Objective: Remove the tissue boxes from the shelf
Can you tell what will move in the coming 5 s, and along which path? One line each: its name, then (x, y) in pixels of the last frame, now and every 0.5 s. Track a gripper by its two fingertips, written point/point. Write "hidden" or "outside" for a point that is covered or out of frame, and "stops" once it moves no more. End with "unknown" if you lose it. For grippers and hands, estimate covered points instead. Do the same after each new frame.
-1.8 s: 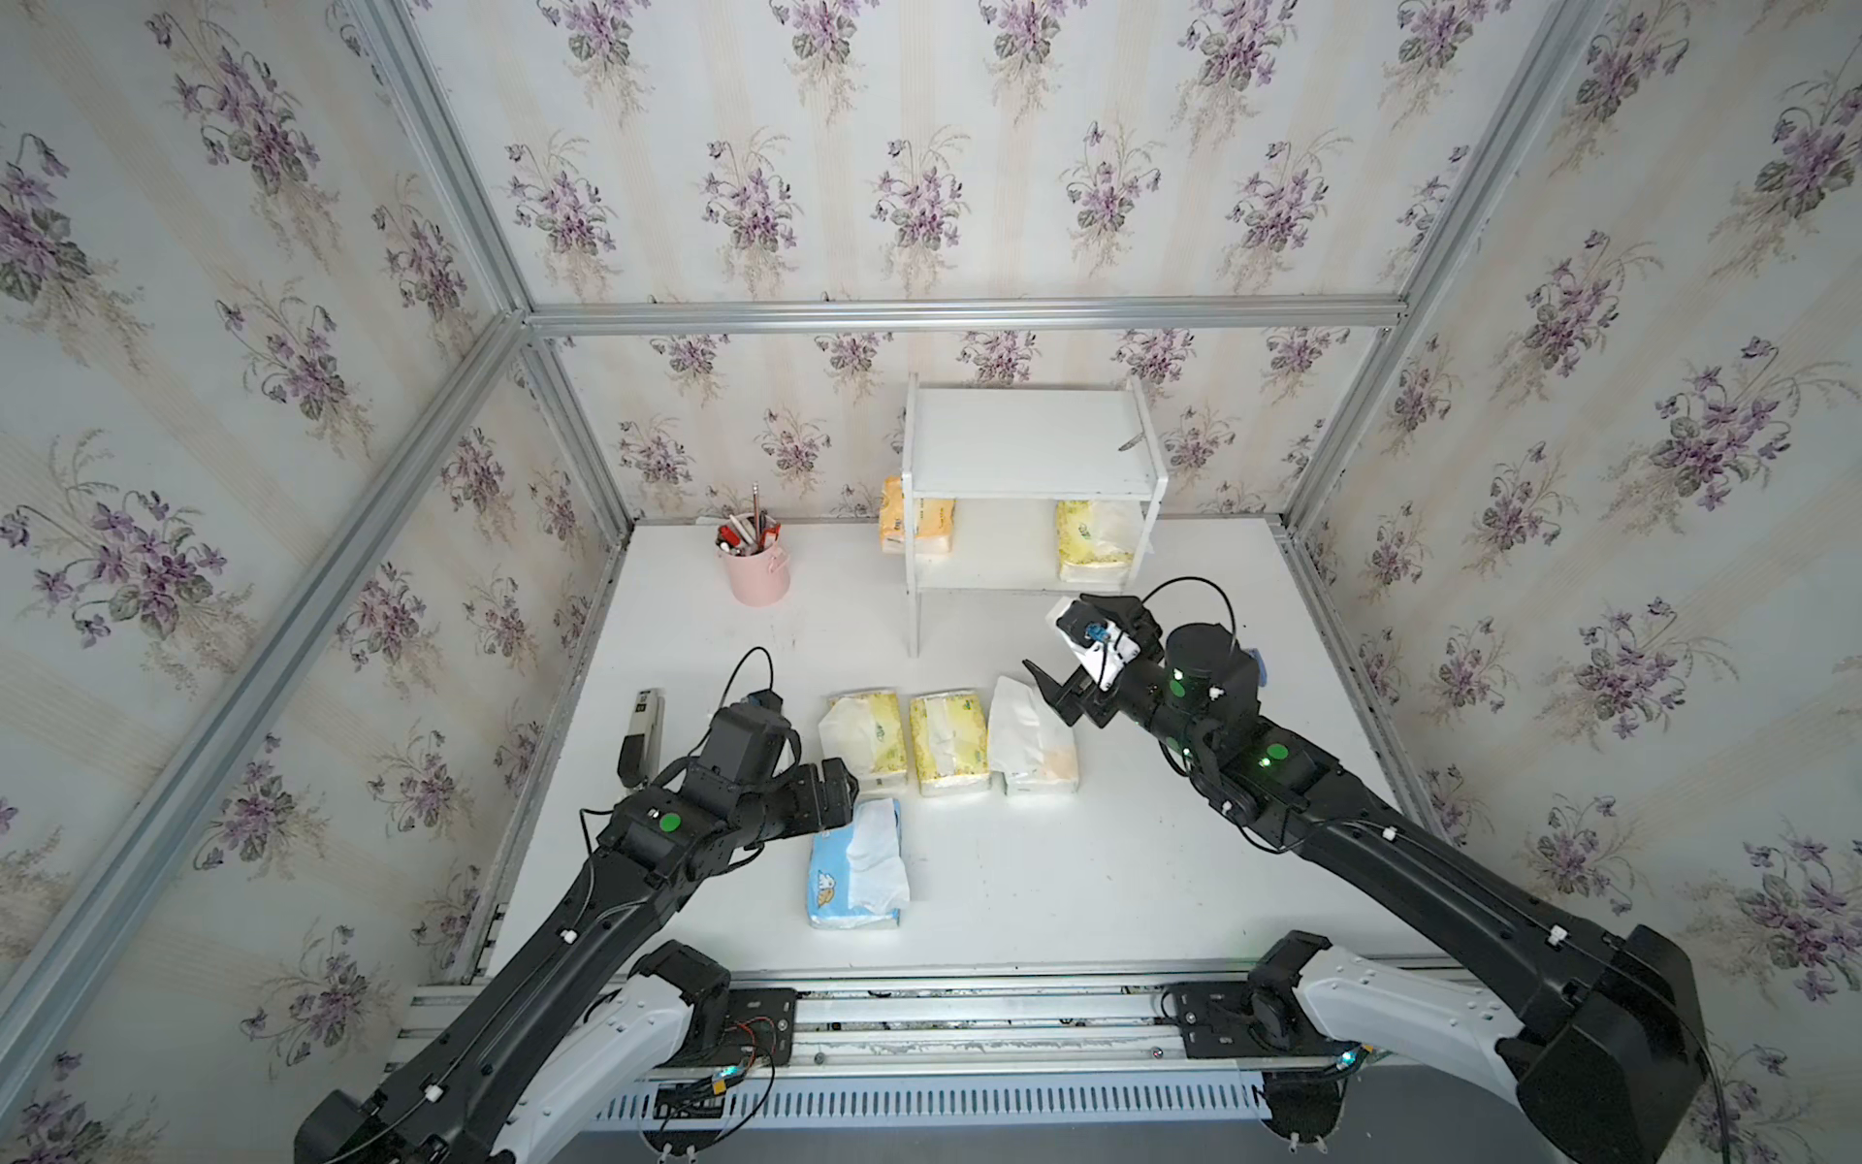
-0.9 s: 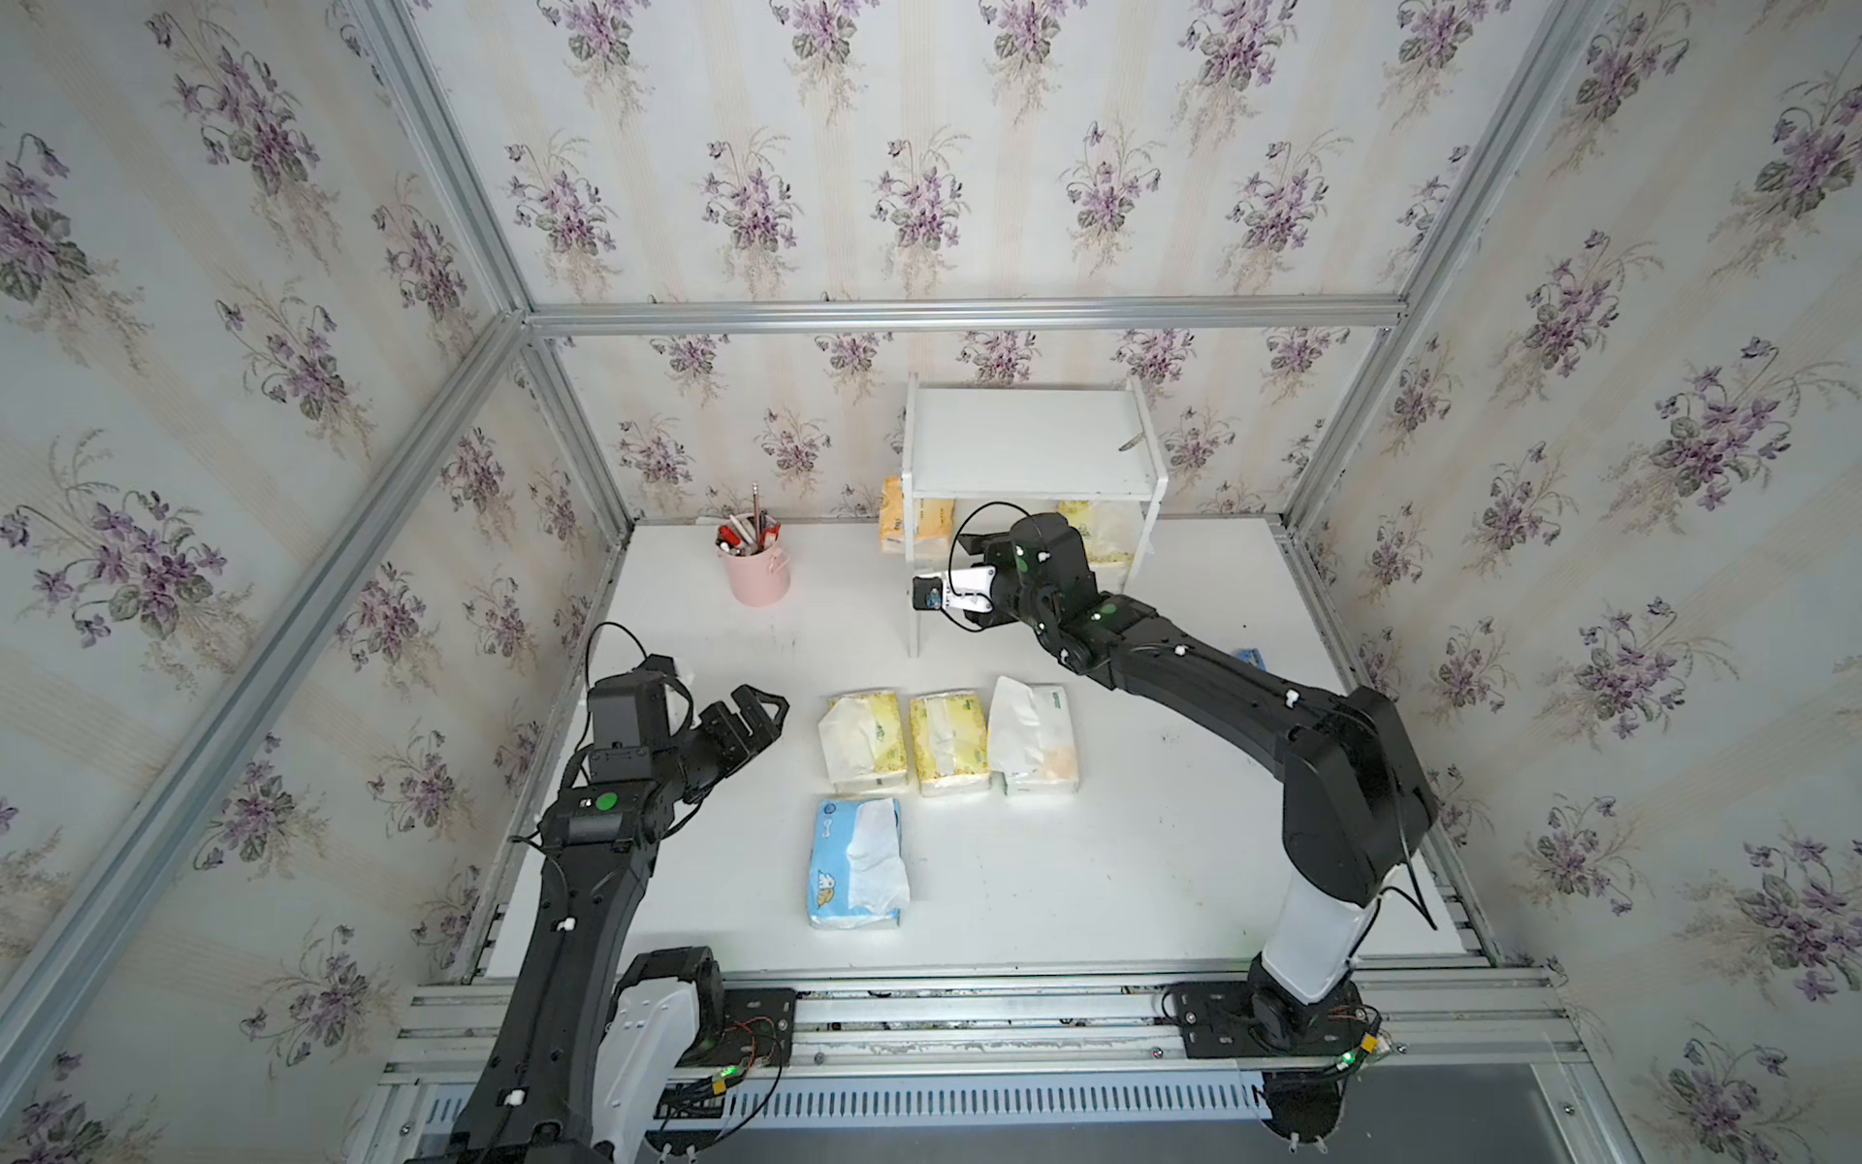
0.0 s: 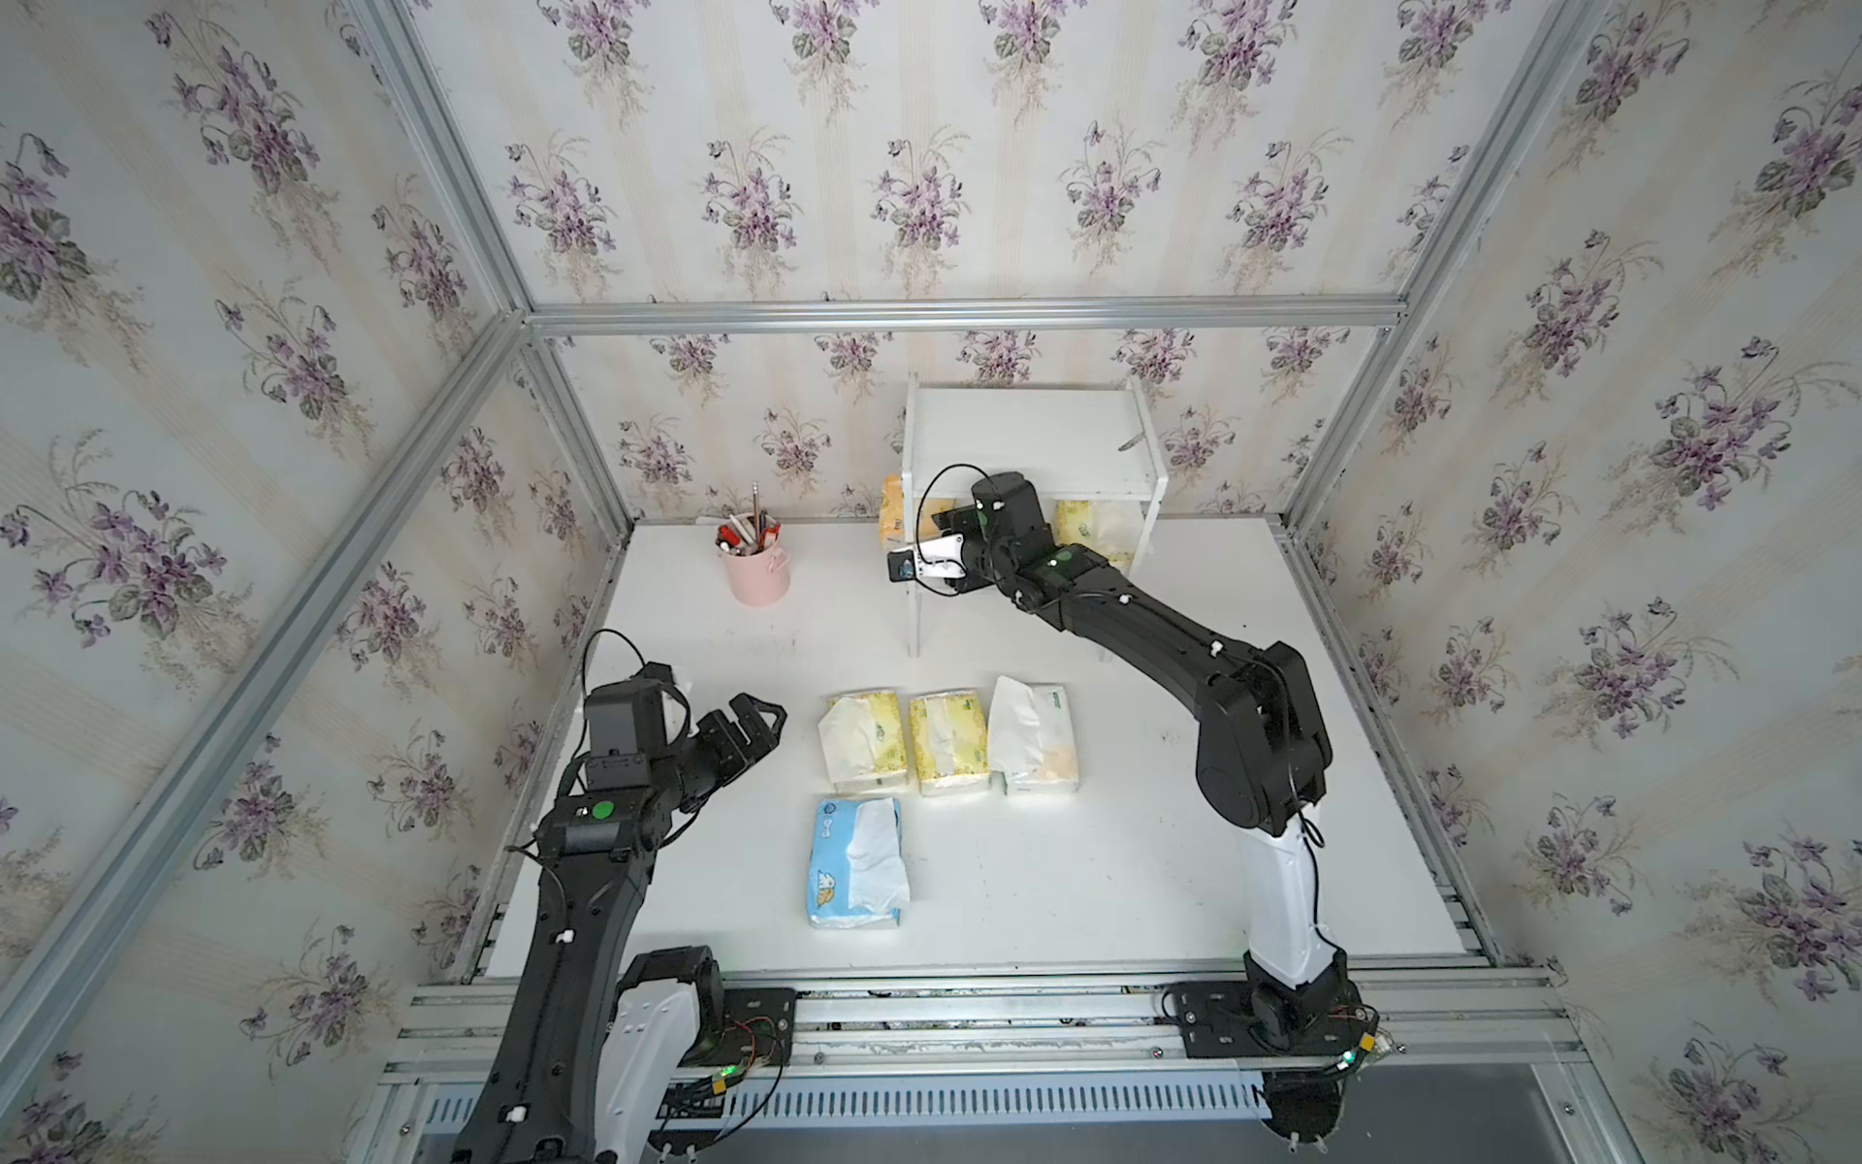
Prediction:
orange tissue pack: (919, 512) (922, 512) (951, 524) (981, 559) (991, 629) (971, 749) (961, 813) (957, 840) (955, 861) stops
robot's left gripper: (730, 755)/(783, 713) (730, 756)/(782, 713) (731, 755)/(783, 713) (781, 733)/(816, 692) (780, 725)/(816, 685) (773, 719)/(813, 681) (772, 718)/(812, 680) (769, 718)/(810, 679) (770, 717)/(812, 680) (823, 720)/(871, 702) (907, 673)/(973, 688)
robot's right gripper: (940, 549)/(937, 514) (945, 550)/(943, 533) (965, 558)/(965, 555) (1008, 605)/(1008, 602) (1014, 652)/(1014, 648) (1008, 758)/(1008, 753) (993, 847)/(992, 842) (991, 882)/(990, 878) (999, 903)/(994, 862) (1019, 762)/(1042, 710) (1139, 673)/(1204, 660)

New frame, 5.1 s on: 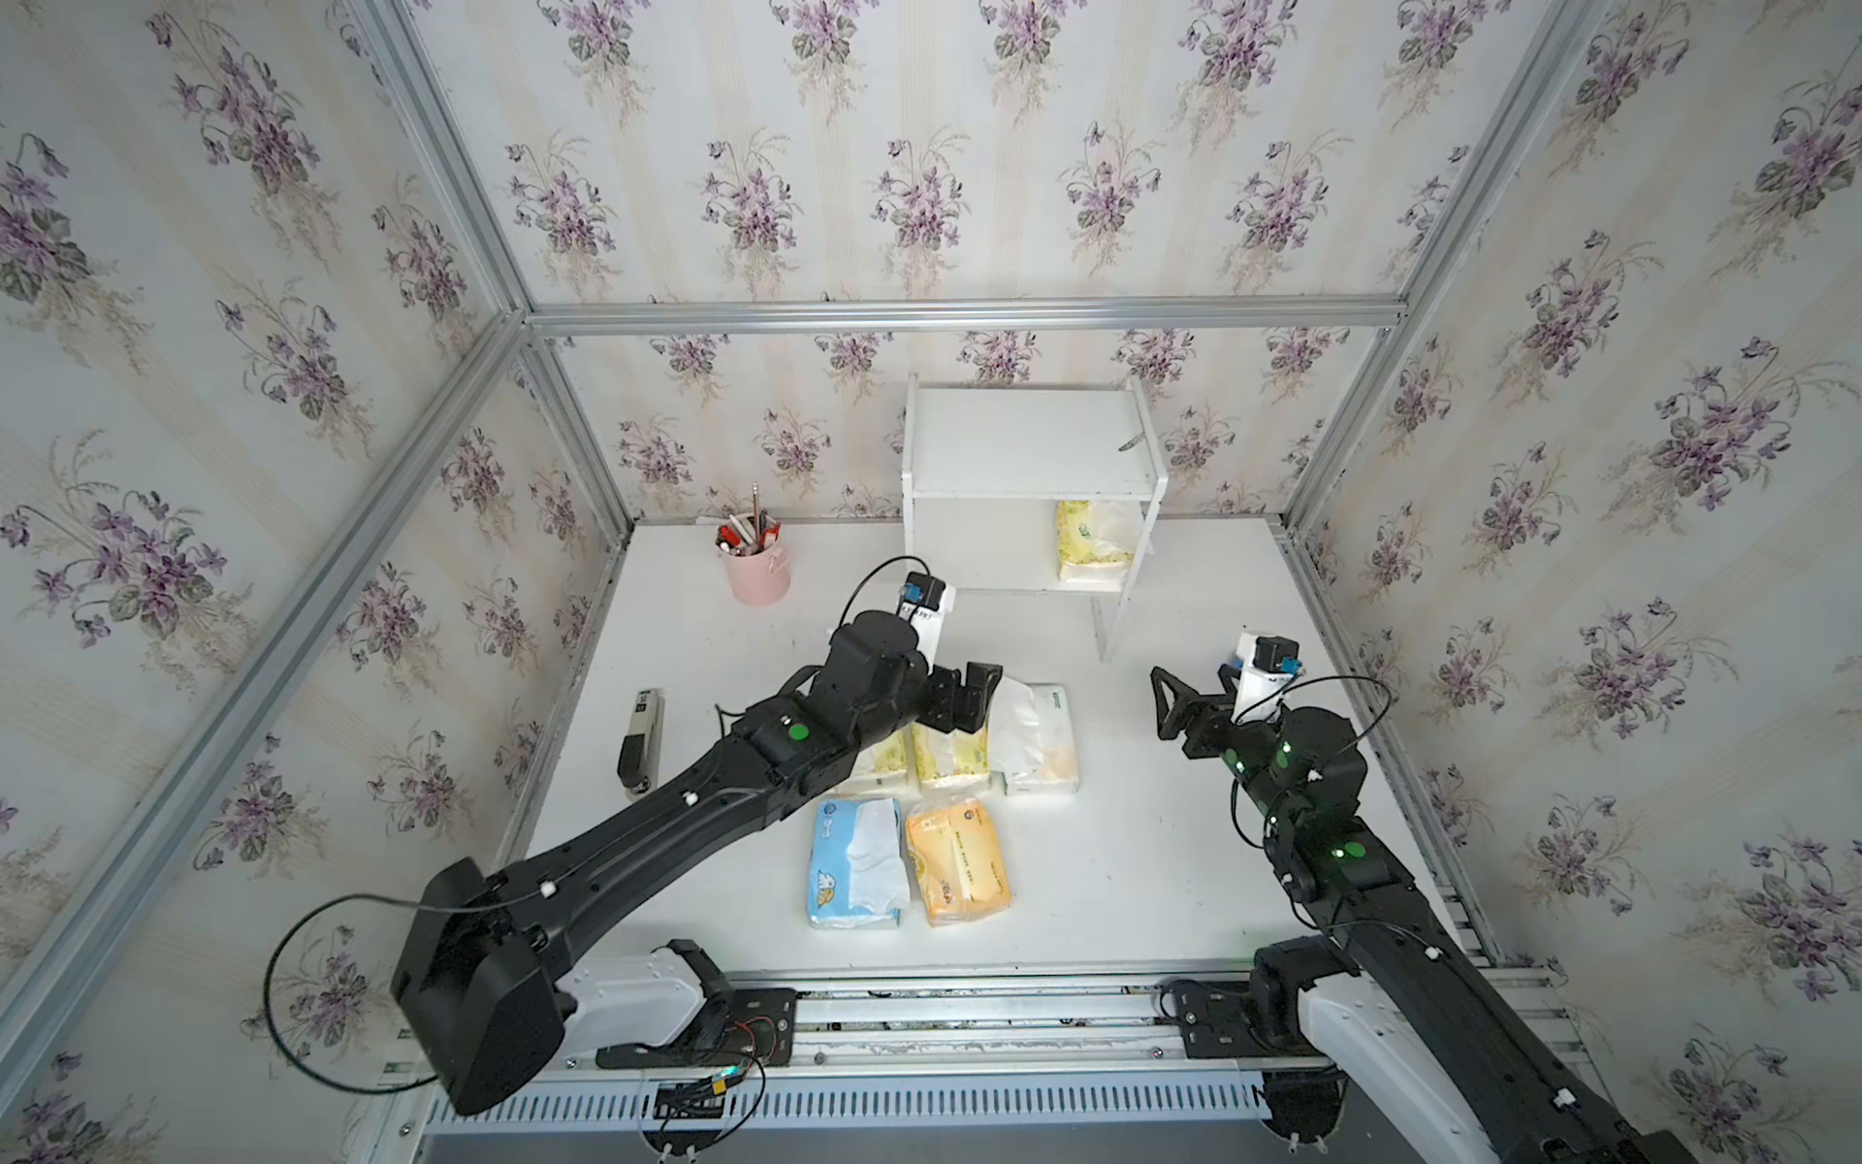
robot's left gripper: (932, 649)/(998, 670) (1007, 590)/(1062, 618) (1037, 566)/(1079, 584) (1050, 543)/(1090, 556) (1041, 555)/(1076, 565) (1030, 570)/(1058, 578) (1027, 574)/(1057, 573) (1056, 561)/(1084, 555) (1052, 555)/(1086, 546) (1055, 546)/(1083, 536) (1059, 550)/(1062, 549)
robot's right gripper: (1155, 671)/(1219, 669) (1171, 665)/(1234, 669) (1185, 677)/(1251, 683) stops

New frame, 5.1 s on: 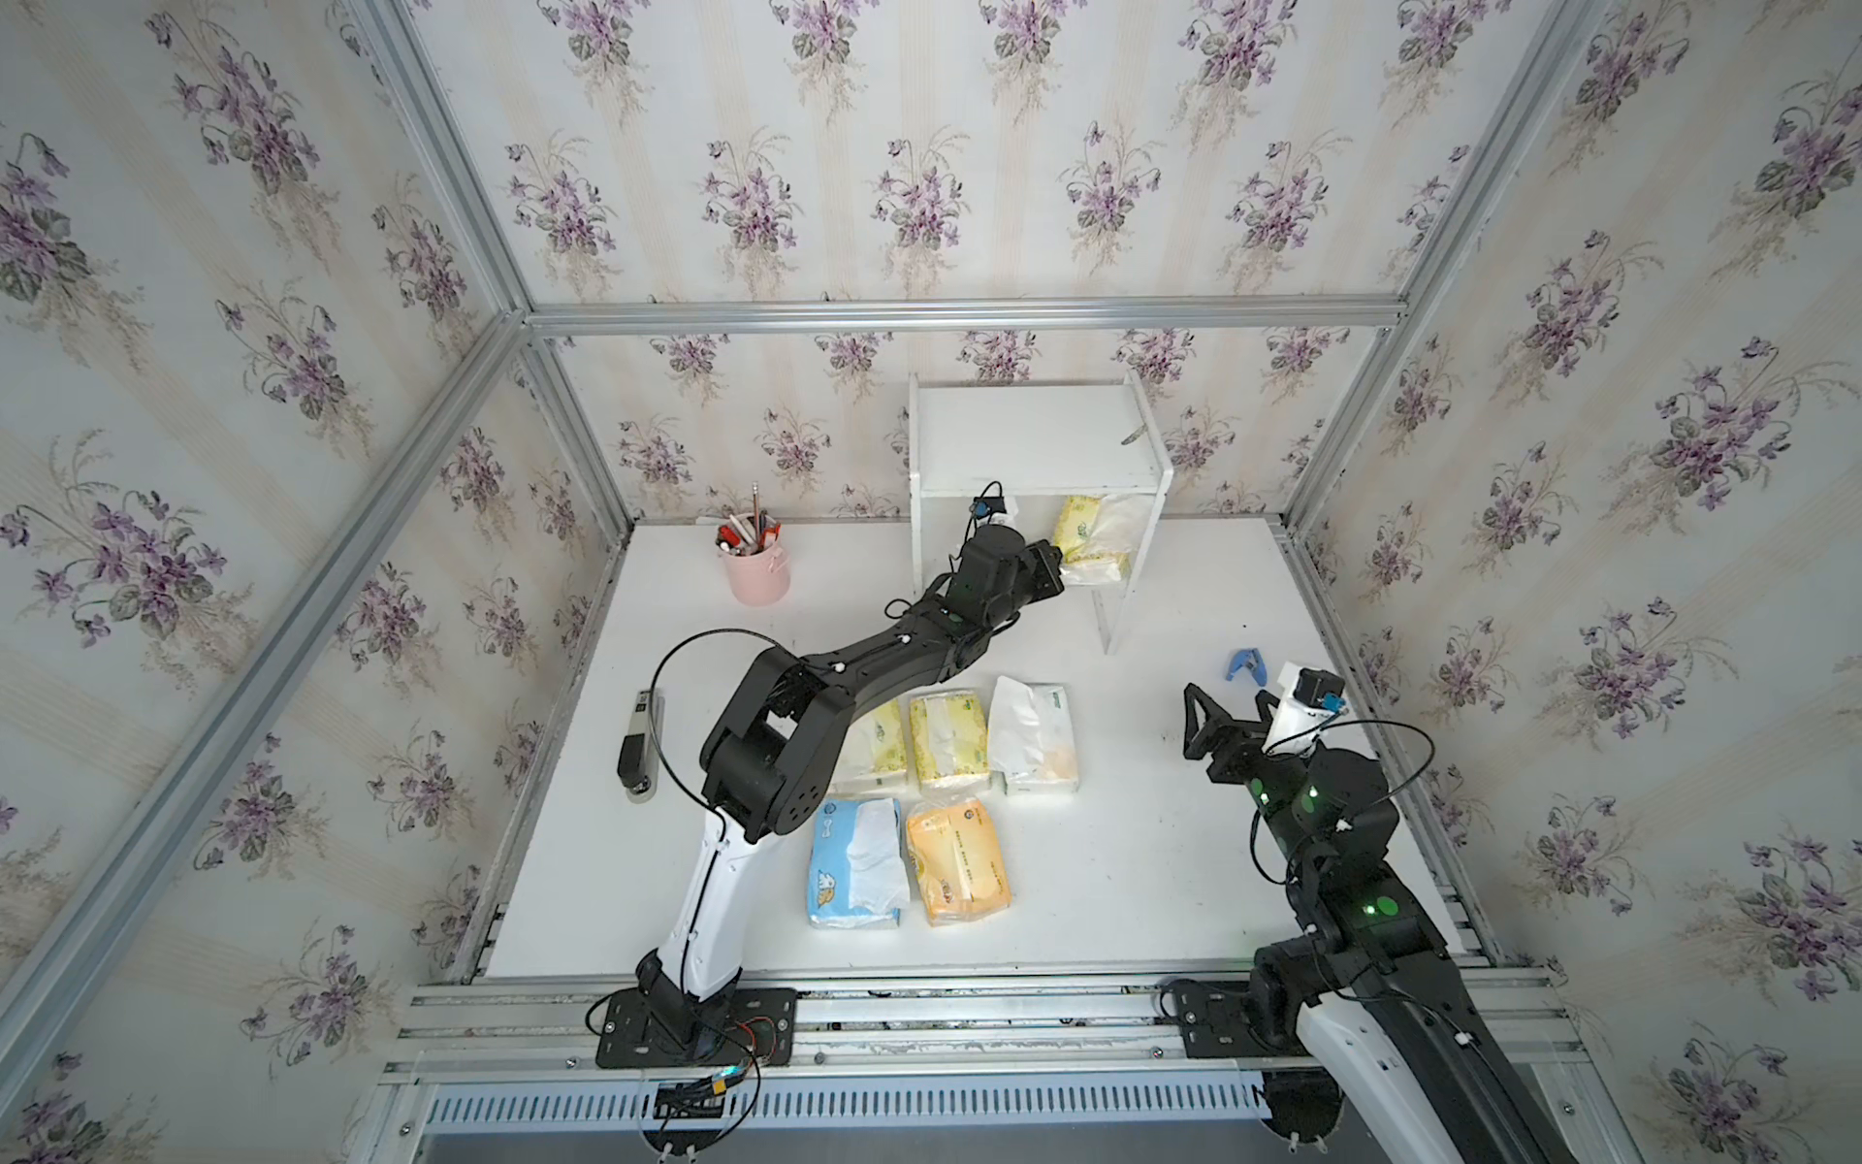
yellow tissue pack: (1094, 533) (1056, 562) (1044, 605) (1044, 612) (1044, 618) (1043, 621) (1053, 627) (1062, 643) (1067, 670) (1063, 736) (1058, 813)
robot's left gripper: (1057, 551)/(1059, 550) (1013, 577)/(1016, 576) (994, 614)/(996, 614) (975, 614)/(978, 614) (985, 620)/(988, 621) (986, 623)/(989, 624) (1001, 629)/(1004, 630) (995, 627)/(1019, 639) (890, 604)/(965, 637) (772, 616)/(859, 619) (753, 625)/(839, 622)
robot's right gripper: (1190, 687)/(1258, 694) (1148, 689)/(1206, 692) (1132, 674)/(1157, 685) (1113, 666)/(1116, 682) (1070, 653)/(1061, 674) (1070, 652)/(1058, 668) (1065, 647)/(1055, 660) (1070, 652)/(1069, 653) (1084, 665)/(1086, 666) (1094, 823)/(1097, 823) (1078, 858)/(1082, 859)

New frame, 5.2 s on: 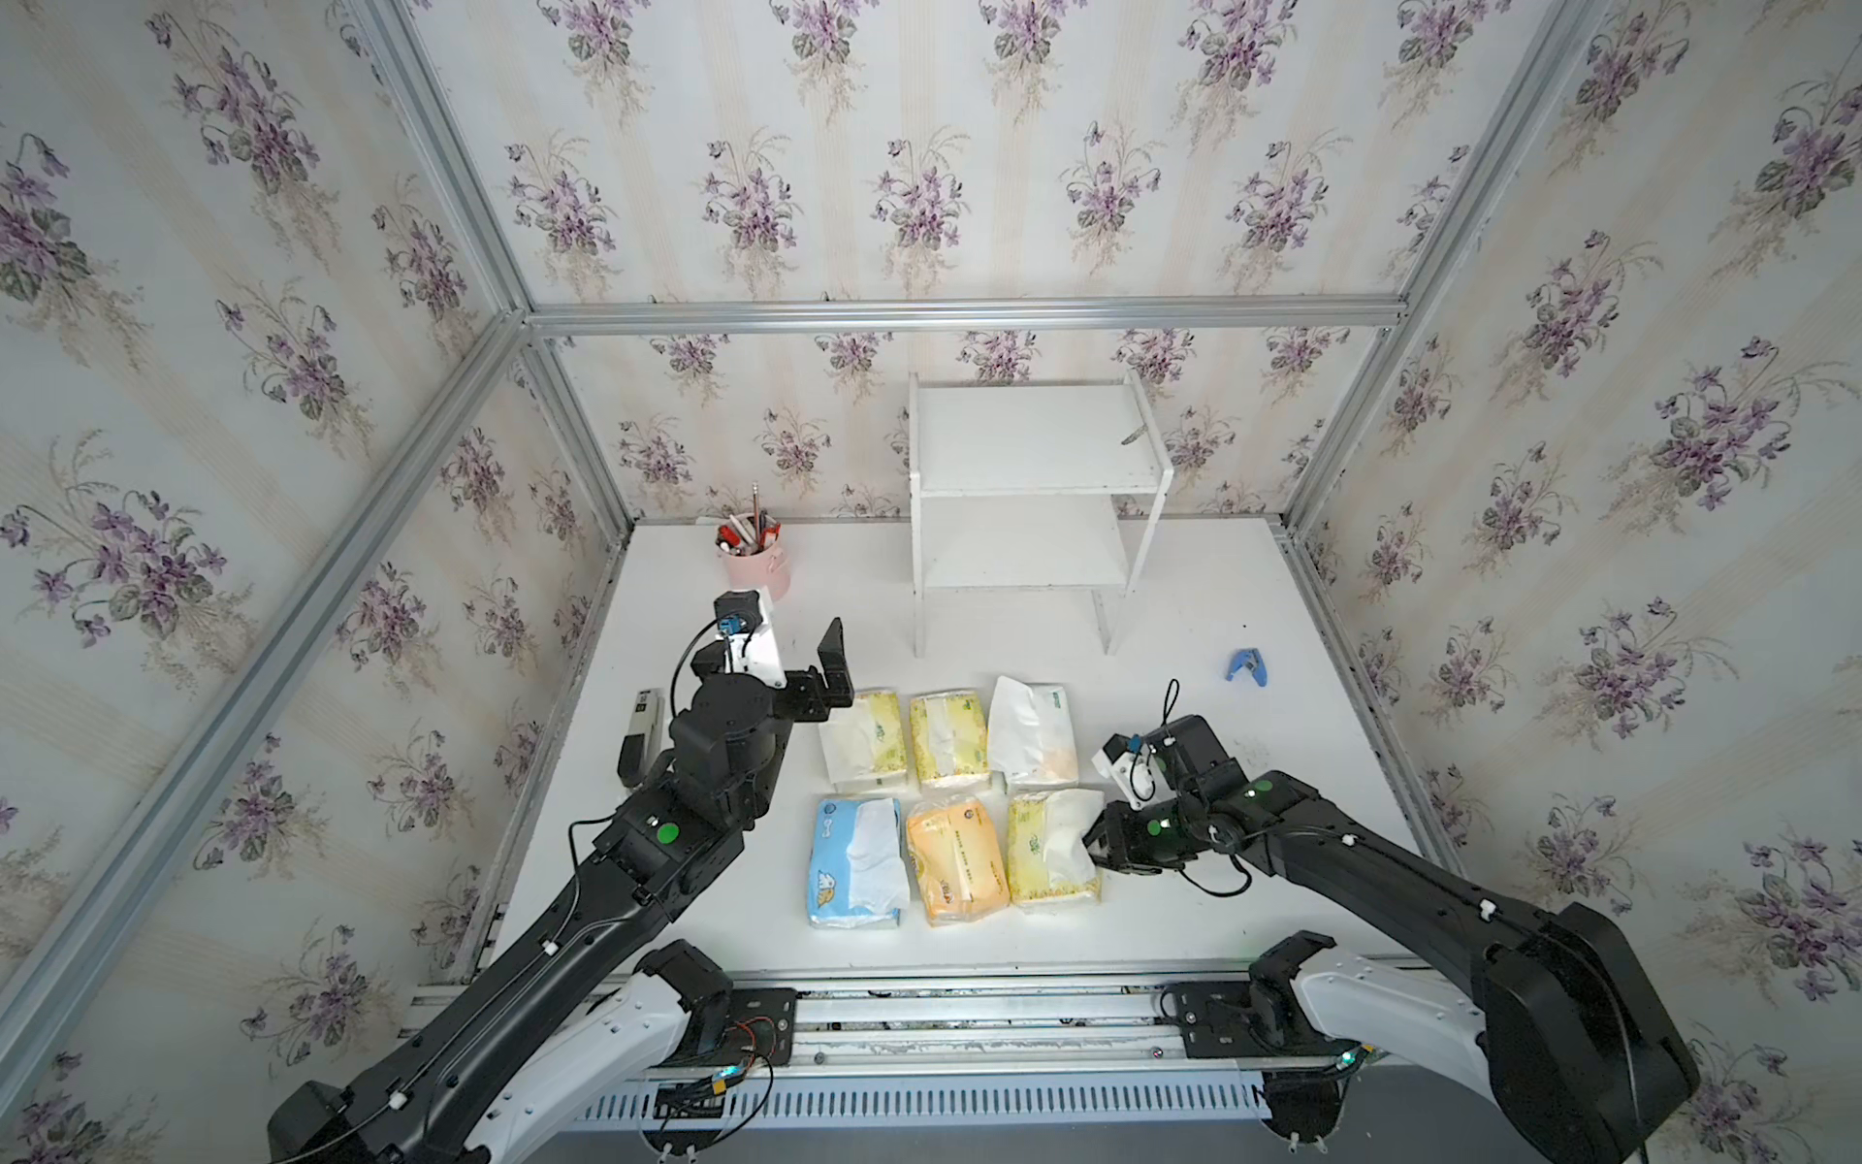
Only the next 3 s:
robot's left gripper: (751, 625)/(837, 622) (729, 631)/(815, 623) (654, 686)/(734, 649) (642, 720)/(723, 690) (649, 709)/(729, 688) (685, 690)/(758, 686) (695, 678)/(767, 677)
robot's right gripper: (1076, 855)/(1088, 857) (1088, 818)/(1122, 824) (1128, 712)/(1185, 721) (1220, 666)/(1293, 696) (1206, 695)/(1280, 713) (1199, 656)/(1271, 669) (1195, 660)/(1267, 671)

